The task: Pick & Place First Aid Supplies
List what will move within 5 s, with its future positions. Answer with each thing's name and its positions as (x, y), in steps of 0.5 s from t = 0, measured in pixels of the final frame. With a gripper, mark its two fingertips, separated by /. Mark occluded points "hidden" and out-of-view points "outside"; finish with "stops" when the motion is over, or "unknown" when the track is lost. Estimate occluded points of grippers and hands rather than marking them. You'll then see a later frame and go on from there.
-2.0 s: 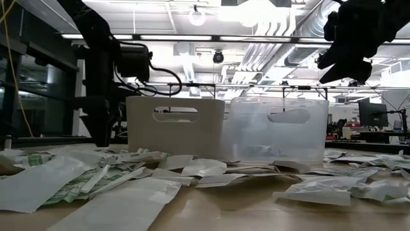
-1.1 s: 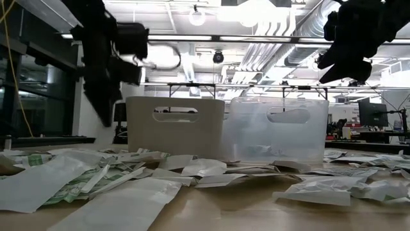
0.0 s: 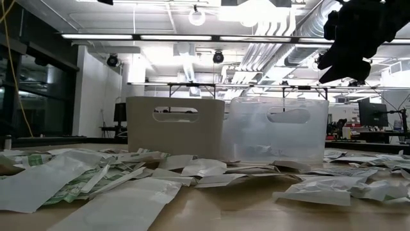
robot's left gripper: outside (204, 22)/(204, 22) (185, 101)/(185, 101) (183, 108)/(184, 108) (181, 107)/(184, 102) (118, 94)/(118, 91) (59, 91)/(57, 88) (23, 118)/(26, 115) (0, 134)/outside (2, 152)/outside outside
robot's right gripper: (320, 69)/(321, 81) (318, 71)/(320, 82) (318, 70)/(320, 82) (318, 71)/(320, 82) (318, 70)/(320, 82) (321, 70)/(322, 83) (323, 70)/(323, 82) (329, 67)/(324, 80) (331, 67)/(325, 80) (330, 68)/(326, 81) (335, 74)/(331, 86)

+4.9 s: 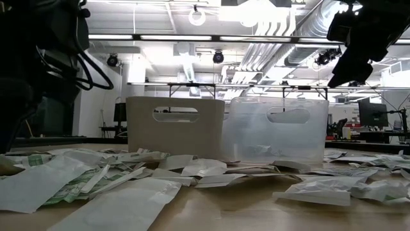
long white bandage wrapper: (22, 153) (22, 154) (42, 128) (85, 109) (129, 91) (163, 84) (177, 98) (179, 115) (176, 120) (176, 121) hidden
robot's left gripper: outside outside (17, 112)/(17, 112) (85, 74)/(85, 74) (132, 68)/(132, 68) (154, 85)/(154, 85) (172, 100)/(172, 100) (185, 104)/(185, 104) (178, 113)/(178, 112) (169, 109)/(169, 106) (128, 99)/(126, 98)
robot's right gripper: (335, 74)/(330, 86) (335, 74)/(330, 86) (335, 74)/(331, 86) (335, 74)/(331, 86) (334, 73)/(330, 85) (310, 64)/(312, 75) (306, 65)/(311, 75) (305, 66)/(311, 76) (305, 66)/(312, 76) (306, 67)/(312, 77) (309, 70)/(315, 80)

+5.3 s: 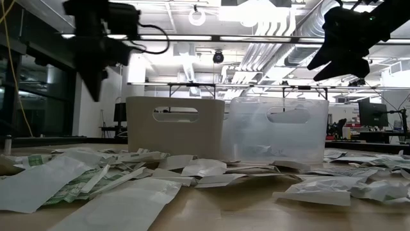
flat white bandage packet: (72, 151) (72, 151) (72, 151) (72, 151) (72, 150) (71, 149) (69, 150) (65, 151) (61, 151) (62, 151) (64, 150)
robot's left gripper: (97, 100)/(95, 98) (64, 116)/(66, 113) (81, 116)/(85, 113) (69, 126)/(72, 122) (55, 144)/(55, 140) (52, 157)/(49, 157) (48, 156)/(44, 157) (55, 139)/(49, 138) (50, 142)/(42, 140) (44, 155)/(35, 155) (36, 160)/(35, 161)
robot's right gripper: (309, 70)/(315, 80) (309, 70)/(315, 79) (310, 70)/(314, 79) (310, 70)/(314, 79) (311, 69)/(315, 79) (311, 69)/(315, 79) (312, 70)/(316, 80) (314, 74)/(318, 83) (314, 74)/(318, 83) (317, 76)/(321, 85) (320, 80)/(324, 88)

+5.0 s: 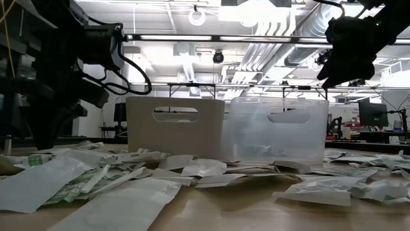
flat white bandage packet: (64, 150) (55, 150) (60, 140) (97, 112) (138, 83) (179, 76) (191, 106) hidden hidden hidden hidden
robot's left gripper: (36, 160)/(35, 160) (39, 149)/(39, 149) (58, 126)/(58, 126) (72, 107)/(72, 107) (108, 82)/(108, 82) (170, 73)/(170, 73) (182, 110)/(182, 110) (181, 113)/(182, 113) (139, 83)/(135, 81) (118, 86)/(110, 86) (121, 106)/(108, 111)

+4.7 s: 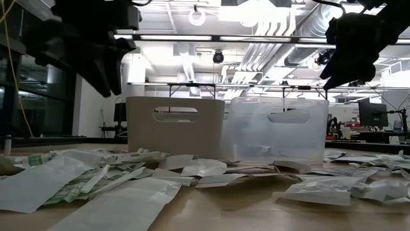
wrapped brown bandage: (114, 153) (114, 153) (114, 153) (114, 153) (112, 154) (106, 152) (106, 137) (112, 119) (129, 90) (158, 73) (178, 101)
robot's left gripper: (121, 92)/(112, 94) (122, 112)/(107, 118) (125, 133)/(107, 145) (121, 151)/(108, 160) (102, 163)/(102, 163) (100, 148)/(100, 148) (100, 120)/(100, 120) (107, 105)/(107, 105) (126, 73)/(126, 73) (158, 43)/(158, 43) (178, 86)/(178, 86)

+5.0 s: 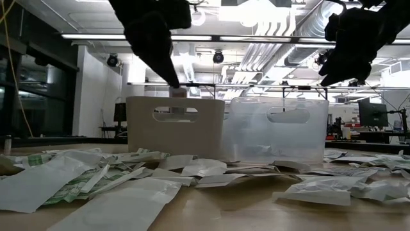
white bandage packet: (77, 151) (77, 151) (77, 151) (77, 151) (77, 151) (77, 151) (77, 151) (78, 150) (77, 146) (85, 138) (113, 114)
robot's left gripper: (178, 86)/(178, 86) (176, 91)/(175, 91) (96, 79)/(89, 81) (49, 102)/(50, 101) (60, 123)/(66, 118) (52, 133)/(67, 125) (45, 156)/(63, 152) (31, 166)/(39, 165) (35, 164)/(35, 164) (73, 129)/(73, 129) (123, 90)/(123, 90)
robot's right gripper: (321, 75)/(323, 85) (329, 80)/(330, 90) (324, 80)/(330, 91) (321, 79)/(329, 90) (317, 77)/(325, 88) (319, 78)/(323, 87) (320, 78)/(322, 86) stops

